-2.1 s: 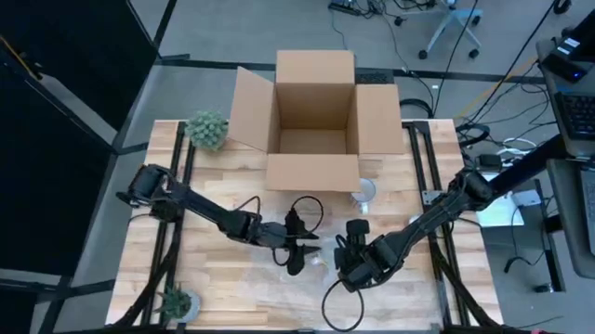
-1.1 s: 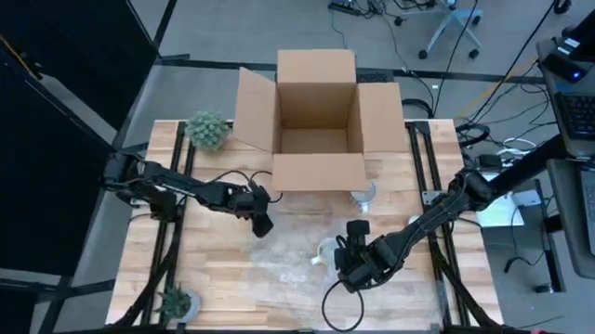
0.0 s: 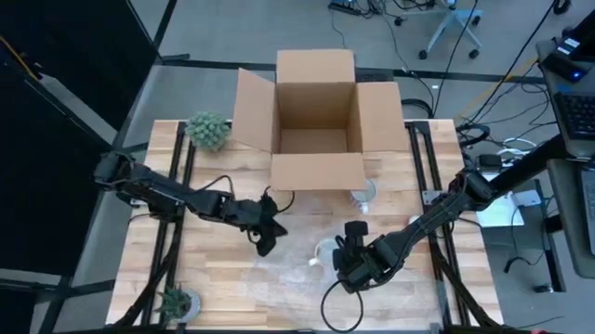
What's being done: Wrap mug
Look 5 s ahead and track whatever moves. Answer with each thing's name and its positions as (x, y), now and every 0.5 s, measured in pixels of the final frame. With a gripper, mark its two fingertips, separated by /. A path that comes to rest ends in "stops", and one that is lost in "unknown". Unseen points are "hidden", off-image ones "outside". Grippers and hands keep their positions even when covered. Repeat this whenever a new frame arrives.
bubble wrap sheet: (300, 260) (302, 258) (303, 260) (303, 260) (303, 260) (302, 261) (302, 262) (307, 262) (317, 258) (325, 256) (328, 255)
left gripper: (286, 231)/(286, 234) (314, 246)/(314, 249) (332, 261)/(332, 264) (335, 258)/(334, 261) (335, 257)/(334, 260) (327, 256)/(326, 259) (317, 256)/(316, 259) (318, 255)/(317, 258) (327, 257)/(327, 260) (331, 255)/(330, 257) (333, 252)/(332, 255)
right gripper: (337, 251)/(340, 255) (334, 251)/(337, 255) (333, 251)/(336, 257) (333, 247)/(335, 262) (328, 248)/(330, 259) (328, 249)/(329, 257) stops

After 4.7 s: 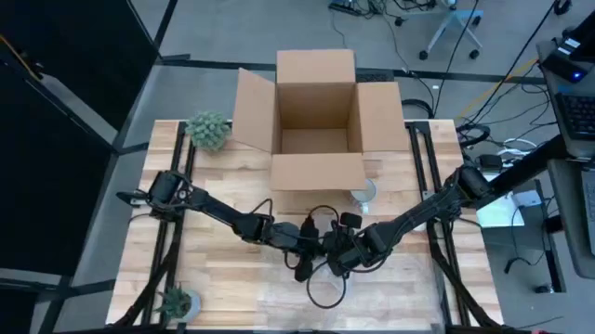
right gripper: (327, 250)/(329, 255) (326, 246)/(327, 253) (325, 245)/(327, 253) (327, 248)/(328, 254) (333, 242)/(335, 248) (335, 241)/(337, 246) (332, 249)/(334, 253) (335, 246)/(337, 251) (335, 246)/(337, 251) (326, 254)/(328, 259) (326, 254)/(327, 259)

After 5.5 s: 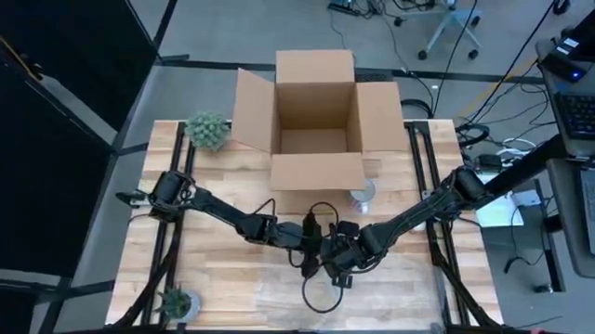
white mug: hidden hidden (337, 261) hidden (340, 261) (340, 261) hidden hidden hidden hidden (337, 245)
bubble wrap sheet: (335, 257) (337, 257) (338, 258) (338, 258) (341, 260) (342, 261) (342, 261) (342, 261) (342, 261) (344, 258) (337, 242)
left gripper: (337, 246)/(336, 249) (338, 247)/(337, 250) (338, 247)/(337, 250) (338, 248)/(337, 250) (339, 248)/(338, 250) (339, 248)/(338, 250) (339, 248)/(338, 250) (339, 248)/(338, 251) (339, 249)/(338, 252) (337, 250)/(336, 253) (313, 241)/(313, 244)
right gripper: (326, 254)/(328, 259) (330, 252)/(332, 256) (337, 243)/(339, 248) (333, 252)/(335, 256) (342, 248)/(343, 253) (350, 246)/(352, 259) (341, 253)/(344, 268) (336, 259)/(338, 273) (336, 263)/(338, 271) (337, 262)/(340, 269) (338, 248)/(341, 255)

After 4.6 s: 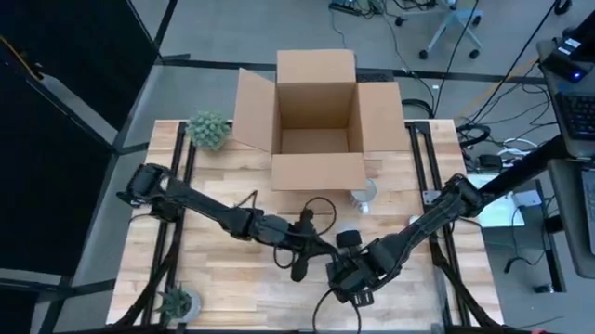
white mug: hidden (337, 245) (323, 154) hidden hidden hidden (291, 136) stops
bubble wrap sheet: (344, 258) (336, 238) (326, 154) hidden hidden hidden (294, 133) stops
bubble wrap sheet: (348, 283) (348, 283) (348, 283) (348, 283) (348, 283) (348, 283) (348, 283) (348, 283) (348, 283) (345, 281) (337, 276)
left gripper: (337, 250)/(336, 253) (308, 238)/(307, 242) (297, 240)/(296, 244) (296, 241)/(295, 246) (297, 242)/(296, 247) (297, 242)/(296, 247) (297, 242)/(296, 247) (297, 242)/(296, 247) (297, 243)/(296, 248) (293, 244)/(292, 249) (285, 244)/(284, 248)
right gripper: (337, 262)/(340, 269) (338, 244)/(341, 251) (331, 154)/(333, 162) (312, 134)/(315, 141) (290, 131)/(295, 136) (293, 124)/(301, 133) (296, 118)/(306, 130) (321, 152)/(331, 167) (350, 220)/(356, 235) (357, 257)/(362, 270) (354, 249)/(359, 262)

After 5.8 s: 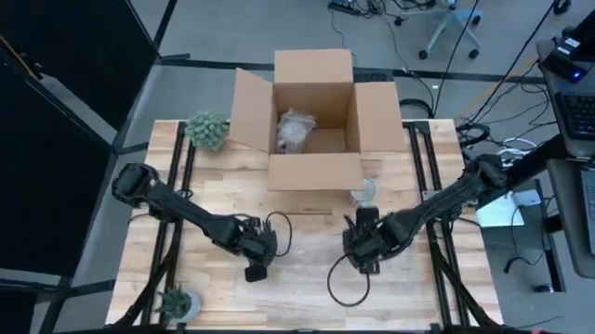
red patterned mug: (363, 194) hidden hidden hidden (324, 252) hidden hidden hidden (324, 263) stops
left gripper: (272, 244)/(271, 248) (269, 240)/(268, 244) (269, 239)/(269, 243) (266, 244)/(265, 247) (261, 250)/(260, 254) (256, 255)/(255, 259) (256, 255)/(255, 259) (256, 255)/(255, 258) (258, 252)/(258, 256) (263, 247)/(263, 251) (266, 242)/(267, 246)
right gripper: (351, 236)/(353, 249) (351, 196)/(356, 210) (353, 194)/(358, 200) (344, 225)/(346, 229) (330, 257)/(332, 261) (318, 268)/(321, 272) (317, 263)/(321, 272) (327, 258)/(333, 272) (365, 264)/(371, 278) (390, 264)/(394, 278) (383, 264)/(386, 274)

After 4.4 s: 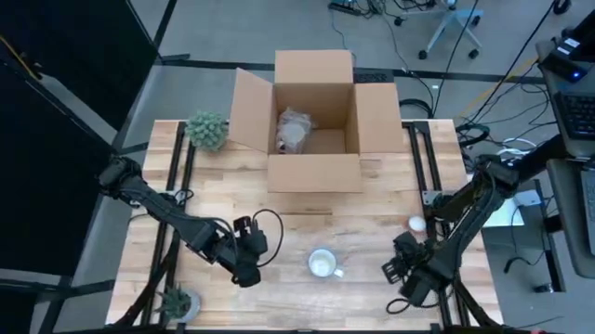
bubble wrap sheet: (325, 268) (324, 268) (323, 268) (318, 268) (299, 268) (292, 268) stops
left gripper: (262, 248)/(262, 251) (265, 243)/(266, 247) (269, 238)/(269, 242) (272, 235)/(273, 238) (273, 236)/(274, 239) (276, 237)/(276, 239) (276, 237)/(277, 239) (276, 237)/(277, 239) (276, 238)/(277, 240) (277, 239)/(278, 242) (283, 241)/(284, 244)
right gripper: (391, 263)/(396, 278) (385, 264)/(388, 275) (378, 265)/(380, 271) (365, 263)/(366, 266) (327, 251)/(328, 254) (302, 250)/(302, 256) (288, 252)/(290, 268) (291, 240)/(293, 261) (303, 244)/(305, 257) (313, 250)/(314, 256) (310, 252)/(311, 258)

